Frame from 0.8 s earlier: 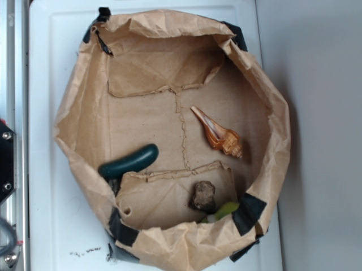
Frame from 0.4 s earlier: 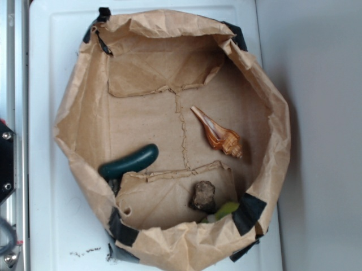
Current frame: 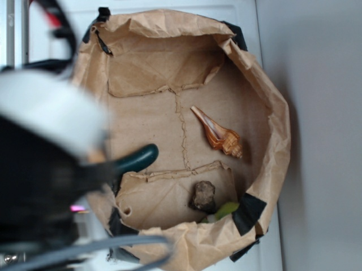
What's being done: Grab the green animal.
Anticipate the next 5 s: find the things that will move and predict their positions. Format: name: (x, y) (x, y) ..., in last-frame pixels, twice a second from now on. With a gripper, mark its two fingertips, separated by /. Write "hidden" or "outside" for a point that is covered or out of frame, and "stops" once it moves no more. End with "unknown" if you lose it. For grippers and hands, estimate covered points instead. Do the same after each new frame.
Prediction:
green plush animal: (221, 217) hidden hidden (233, 216) (238, 220) (242, 222) (241, 222) (242, 222) (241, 221) (230, 217) (218, 215)
black robot gripper: outside outside (195, 116)/(195, 183) (186, 141)/(183, 197) (214, 157)/(210, 205) (230, 172)/(225, 213) (234, 177)/(224, 215) (236, 180)/(225, 215) (234, 188)/(226, 212) (214, 182)/(205, 205) (205, 169)/(193, 198)

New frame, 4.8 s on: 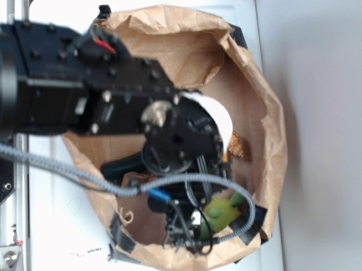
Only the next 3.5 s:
green plush animal: (219, 215) (217, 216) (214, 218) (214, 221) (214, 222) (215, 221) (216, 220) (185, 234)
orange spiral seashell: (219, 134) hidden hidden hidden hidden hidden hidden (213, 149)
black robot gripper: (195, 172)/(184, 200) (220, 165)/(207, 193) (236, 171)/(219, 199) (236, 188)/(214, 215) (236, 198)/(211, 223) (234, 204)/(213, 225) (229, 209)/(214, 225) (187, 221)/(170, 240)

